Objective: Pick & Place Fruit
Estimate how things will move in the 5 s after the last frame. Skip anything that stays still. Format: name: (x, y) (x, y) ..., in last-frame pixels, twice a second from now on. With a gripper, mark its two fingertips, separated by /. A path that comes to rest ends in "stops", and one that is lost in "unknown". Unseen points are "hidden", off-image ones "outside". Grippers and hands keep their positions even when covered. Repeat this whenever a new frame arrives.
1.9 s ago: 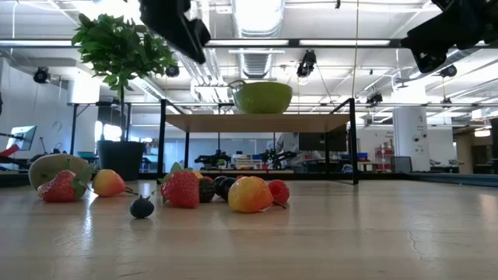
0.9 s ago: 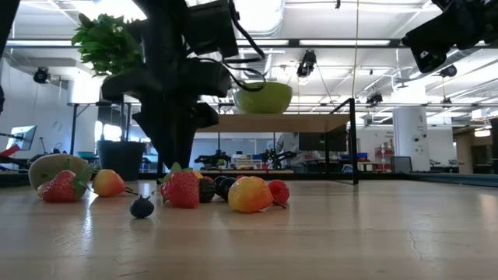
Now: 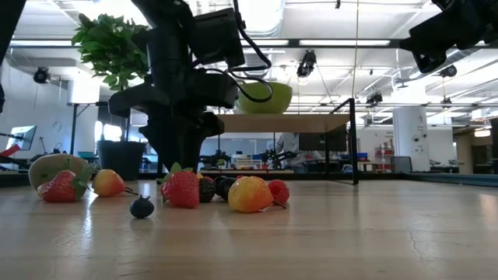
red raspberry: hidden hidden hidden hidden (201, 144) (240, 112) (279, 68) (269, 75) hidden hidden hidden
robot's left gripper: (188, 182)/(179, 181) (186, 183)/(175, 183) (186, 183)/(173, 183) (184, 183)/(174, 183) (186, 168)/(177, 167) (260, 98)/(257, 98) (292, 47)/(295, 48) (265, 77)/(268, 78) (261, 88)/(264, 90) (257, 55)/(262, 57) (222, 81)/(218, 78)
robot's right gripper: (409, 35)/(399, 46) (411, 33)/(398, 47) (412, 32)/(397, 48) (413, 31)/(396, 49) (414, 29)/(395, 50) (416, 27)/(394, 51) (418, 25)/(392, 53) (418, 25)/(392, 53) (416, 28)/(394, 51) (414, 30)/(395, 50) (413, 31)/(396, 49)

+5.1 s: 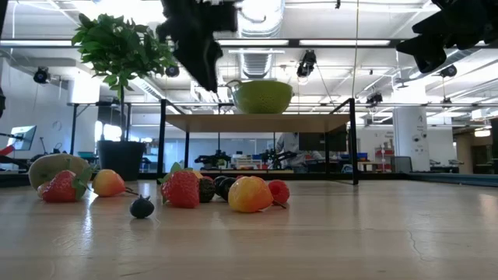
yellow-red cherry: (191, 183) (191, 183) (191, 183) (190, 183) (193, 176) (202, 160) (215, 138) (246, 94) (276, 50) (268, 75) hidden
robot's left gripper: (214, 95)/(209, 93) (196, 149)/(187, 148) (197, 165)/(186, 165) (198, 188)/(186, 191) (197, 189)/(188, 191) (197, 189)/(189, 192) (236, 131)/(231, 130) (291, 29)/(292, 27) (280, 51)/(283, 49) (265, 81)/(269, 81) (258, 86)/(262, 86)
robot's right gripper: (412, 31)/(397, 49) (412, 32)/(397, 48) (410, 34)/(398, 47) (409, 36)/(400, 45) (406, 38)/(402, 43) (405, 39)/(403, 42) (407, 38)/(402, 43) (408, 36)/(400, 45) (410, 34)/(398, 47) stops

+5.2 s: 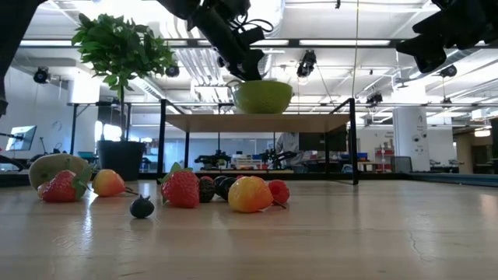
robot's left gripper: (258, 86)/(262, 87) (258, 85)/(264, 86) (267, 60)/(270, 60) (244, 79)/(239, 78) (211, 120)/(198, 117) (192, 147)/(167, 142) (198, 148)/(172, 148) (192, 176)/(164, 180) (190, 192)/(161, 198) (185, 193)/(169, 196) (172, 188)/(156, 190)

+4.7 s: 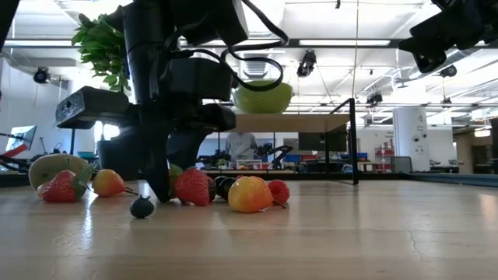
orange-red cherry: (175, 186) (174, 179) (173, 171) (172, 164) (163, 175) (155, 185) (156, 185) (157, 185) (155, 179) (190, 137) (270, 92)
red strawberry with green leaves: (190, 186) (189, 181) (187, 176) (186, 170) (182, 178) (177, 186) stops
robot's left gripper: (184, 193)/(167, 196) (178, 163)/(165, 168) (199, 146)/(189, 151) (177, 176)/(164, 179) (169, 188)/(155, 191) (161, 187)/(137, 192) (170, 186)/(147, 192) (172, 186)/(149, 192) (158, 184)/(144, 187) (192, 137)/(183, 142) (277, 94)/(275, 100)

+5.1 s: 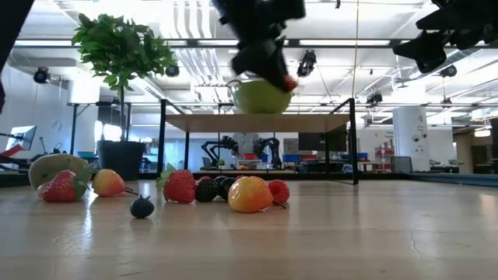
orange-red cherry: (287, 83) (282, 68) (272, 71) hidden hidden hidden hidden hidden hidden hidden hidden
robot's left gripper: (289, 83)/(288, 88) (291, 54)/(295, 54) (256, 84)/(260, 84) (248, 90)/(251, 91) (244, 92)/(248, 93) (246, 80)/(251, 81) (253, 62)/(254, 61) (242, 47)/(232, 39) (201, 101)/(177, 96) (188, 156)/(161, 158) (195, 175)/(169, 182)

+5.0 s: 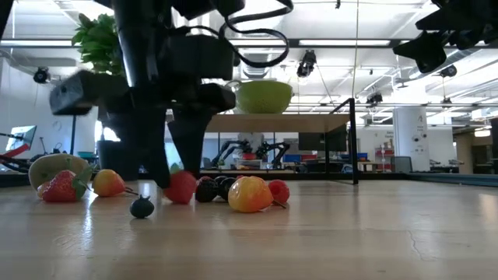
red strawberry with green leaves: (179, 186) (182, 186) (180, 187) (181, 183) (186, 172) (259, 80) (295, 36) (269, 61) (258, 80) hidden hidden
blackberry: (206, 191) (211, 191) (216, 191) stops
robot's left gripper: (195, 175)/(169, 182) (198, 182)/(173, 190) (195, 192)/(169, 201) (193, 194)/(171, 201) (193, 189)/(172, 195) (270, 81)/(259, 81) (297, 37)/(300, 34) (264, 65)/(270, 63) (250, 82)/(256, 82) (247, 88)/(253, 88) (247, 91)/(253, 92)

